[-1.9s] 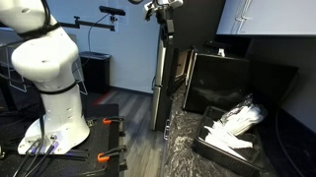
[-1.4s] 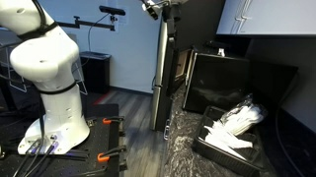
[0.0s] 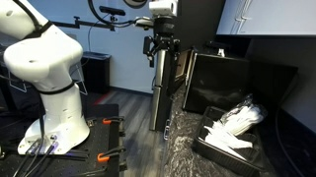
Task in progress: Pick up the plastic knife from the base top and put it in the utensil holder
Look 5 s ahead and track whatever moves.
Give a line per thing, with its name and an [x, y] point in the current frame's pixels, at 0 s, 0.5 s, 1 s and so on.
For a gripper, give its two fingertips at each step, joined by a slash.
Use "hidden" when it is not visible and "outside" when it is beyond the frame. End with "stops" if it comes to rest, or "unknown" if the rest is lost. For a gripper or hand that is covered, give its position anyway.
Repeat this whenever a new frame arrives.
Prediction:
gripper: [154, 67]/[172, 66] [157, 73]/[184, 73] [159, 81]/[190, 82] [159, 82]/[191, 83] [169, 99]/[202, 101] [178, 127]/[214, 133] [185, 153]/[226, 165] [193, 160]/[235, 172] [201, 175]/outside outside outside

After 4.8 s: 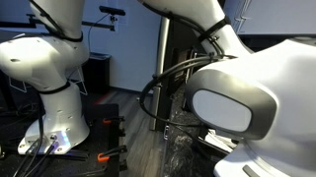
gripper: outside outside outside outside outside outside outside outside outside [252, 174]/[258, 175] [253, 175]/[259, 175]

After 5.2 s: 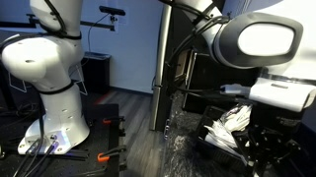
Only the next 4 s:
white plastic knife: [257, 175] [266, 163] [255, 148] [239, 142] [238, 146] [237, 150] [236, 153] [233, 152] [232, 151]
gripper: [252, 174]/[258, 174] [243, 146]/[246, 145] [231, 136]/[233, 135] [221, 132]/[221, 130] [217, 135]/[218, 133] [218, 141]/[218, 140] [220, 147]/[221, 145] [222, 148]/[222, 143] [231, 143]/[230, 132]

